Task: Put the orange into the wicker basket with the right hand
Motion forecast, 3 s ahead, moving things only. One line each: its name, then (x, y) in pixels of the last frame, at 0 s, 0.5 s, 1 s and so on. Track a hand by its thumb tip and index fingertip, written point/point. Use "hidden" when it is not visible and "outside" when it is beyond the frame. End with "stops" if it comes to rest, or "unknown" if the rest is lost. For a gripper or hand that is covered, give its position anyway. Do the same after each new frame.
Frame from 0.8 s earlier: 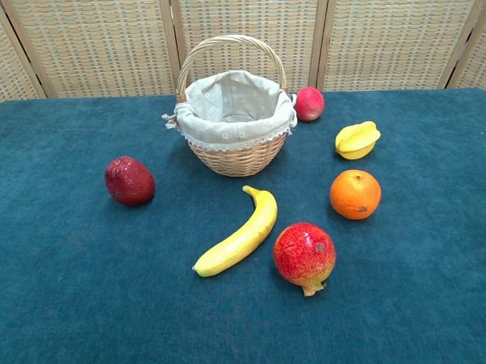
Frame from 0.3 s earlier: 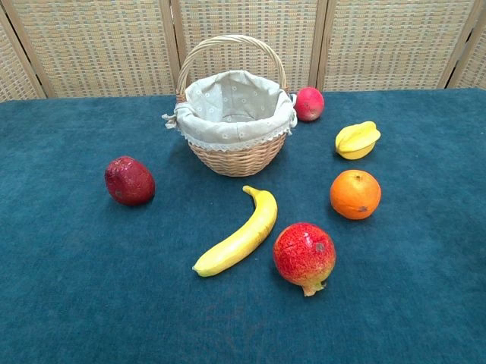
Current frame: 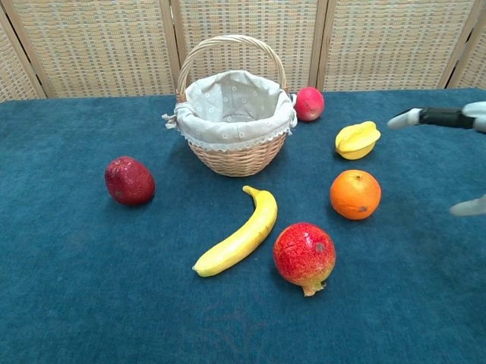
orange: (355, 195) (355, 195) (341, 140) (278, 78) (254, 104) (248, 124) (244, 133)
robot hand: (451, 211)/(389, 125) (387, 226)/(334, 166) (346, 172)/(314, 125) (276, 107)/(258, 59) (251, 101)/(235, 56) (248, 102)/(232, 59) (408, 149)/(366, 62)

